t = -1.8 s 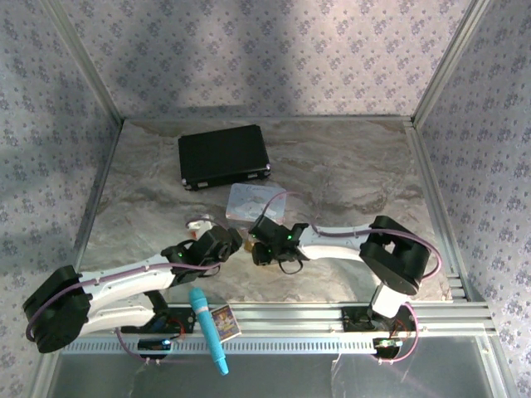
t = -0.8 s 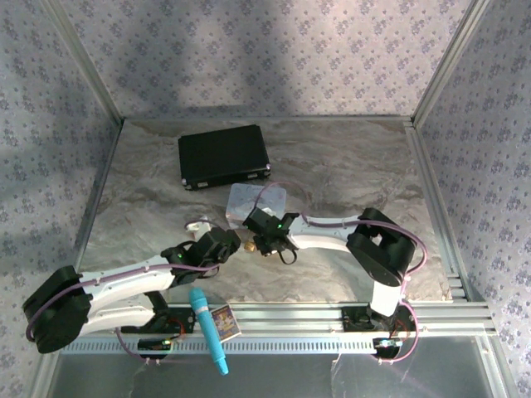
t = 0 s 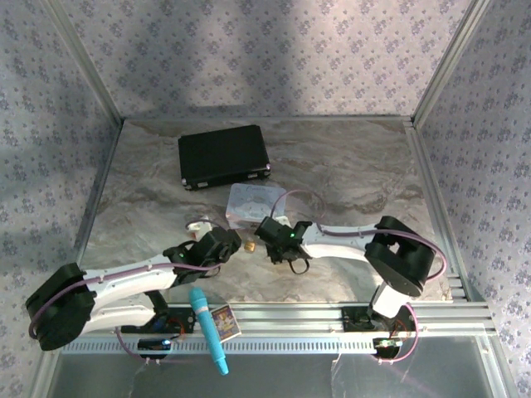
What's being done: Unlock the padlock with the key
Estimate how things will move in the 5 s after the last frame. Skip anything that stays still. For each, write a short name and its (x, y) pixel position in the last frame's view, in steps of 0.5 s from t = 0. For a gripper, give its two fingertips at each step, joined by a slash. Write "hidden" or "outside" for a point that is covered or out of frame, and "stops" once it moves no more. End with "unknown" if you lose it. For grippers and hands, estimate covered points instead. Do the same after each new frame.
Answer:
robot's left gripper: (222, 245)/(235, 237) (223, 245)/(236, 237) (220, 244)/(233, 235) (220, 245)/(233, 236) (220, 245)/(233, 237) (220, 246)/(233, 238) (220, 247)/(233, 238) (233, 249)/(244, 240) (247, 247)/(251, 236) (249, 242)/(250, 239) (246, 238)/(246, 238)
robot's right gripper: (277, 253)/(283, 252) (272, 252)/(290, 244) (268, 249)/(274, 246) (271, 260)/(276, 258) (271, 257)/(279, 253) (270, 265)/(280, 259) (271, 260)/(271, 260) (273, 257)/(273, 257) (262, 250)/(262, 250) (255, 248)/(255, 248) (250, 248)/(268, 246)

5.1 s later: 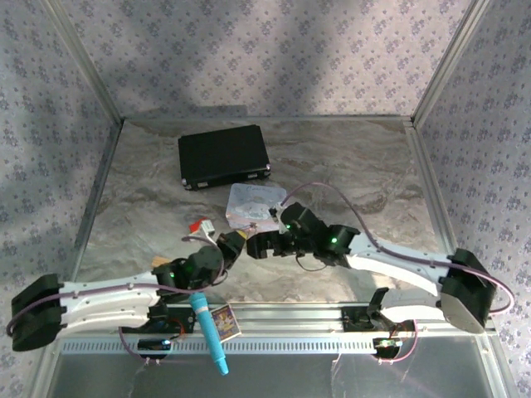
small brass padlock: (250, 243) (250, 243) (250, 243) (250, 243) (250, 243) (250, 243) hidden hidden hidden (261, 240) (261, 240)
small silver key: hidden (243, 240) (241, 238) (242, 239) (256, 237) (272, 241) (279, 246) (281, 249) (279, 248) (274, 245) (270, 244)
robot's left gripper: (243, 234)/(243, 234) (240, 225)/(240, 225) (245, 224)/(245, 224) (245, 223)/(245, 223) (222, 224)/(237, 217) (234, 237)/(251, 236) (250, 234)/(263, 234) (256, 238)/(262, 238) stops
robot's right gripper: (249, 246)/(272, 243) (246, 238)/(254, 234) (242, 236)/(244, 235) (243, 236)/(243, 236) (258, 236)/(258, 236) (281, 244)/(281, 244) (284, 247)/(284, 247) (286, 250)/(286, 250) (287, 252)/(287, 252) (278, 245)/(278, 245) (274, 245)/(274, 245)

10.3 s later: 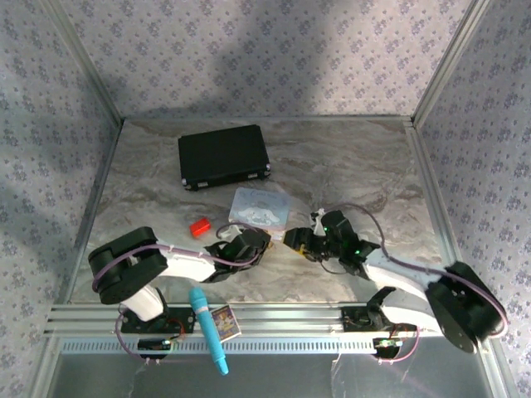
small silver key: (273, 246) (271, 247) hidden hidden hidden hidden hidden hidden (267, 255) (268, 258) hidden
robot's left gripper: (267, 239)/(268, 237) (265, 240)/(266, 238) (262, 243)/(264, 240) (261, 244)/(263, 242) (258, 243)/(260, 240) (258, 242)/(259, 240) (258, 241)/(260, 238) (259, 242)/(261, 240) (263, 245)/(265, 243) (260, 249)/(263, 247) (246, 255)/(250, 255)
robot's right gripper: (283, 240)/(292, 246) (291, 258)/(310, 248) (275, 262)/(283, 250) (264, 254)/(268, 248) (265, 249)/(265, 248) (265, 248)/(266, 247) (265, 247)/(268, 245) (267, 248)/(277, 247) (282, 235)/(303, 238) (276, 218)/(294, 221) (272, 216)/(291, 218)

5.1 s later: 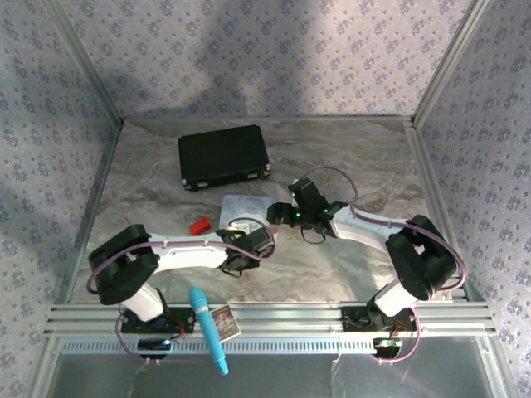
light blue tin box: (249, 216) (249, 216) (249, 216) (249, 216) (249, 216) (249, 216) (249, 216) (249, 216) (250, 215) (252, 214) (260, 212)
robot's left gripper: (241, 259)/(247, 258) (241, 262)/(248, 263) (246, 262)/(252, 263) (240, 257)/(257, 260) (214, 250)/(244, 245) (206, 251)/(233, 242) (207, 253)/(234, 244) (206, 253)/(232, 245) (205, 254)/(231, 246) (202, 247)/(231, 242) (230, 211)/(252, 224)
robot's right gripper: (272, 215)/(291, 218) (271, 215)/(291, 218) (271, 215)/(291, 218) (272, 214)/(293, 217) (278, 211)/(304, 210) (253, 260)/(274, 254) (243, 263)/(258, 259) (241, 263)/(257, 258) (249, 260)/(257, 259) (253, 258)/(256, 257) (259, 254)/(261, 254)

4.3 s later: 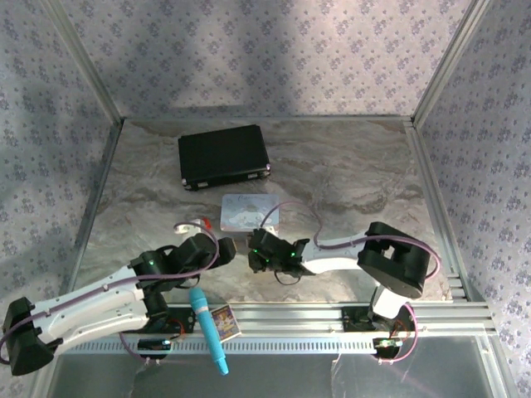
light blue tin box: (250, 215) (258, 213) (266, 211) (271, 209) (269, 206) (267, 203) (266, 201) (267, 201) (268, 200) (268, 198) (272, 198)
robot's left gripper: (202, 253)/(230, 245) (214, 226)/(242, 232) (239, 212)/(256, 228) (252, 225)/(264, 241) (255, 224)/(262, 234) (258, 224)/(264, 232) (259, 224)/(265, 232) (260, 224)/(266, 232) (264, 224)/(269, 230) (266, 223)/(270, 228) (269, 223)/(273, 227)
robot's right gripper: (253, 259)/(257, 258) (257, 257)/(259, 257) (269, 253)/(271, 253) (280, 252)/(282, 253) (279, 244)/(281, 245) (275, 237)/(276, 239) (284, 227)/(285, 228) (286, 225)/(287, 227) (289, 223)/(290, 224) (289, 220)/(289, 221) (294, 218)/(294, 220)

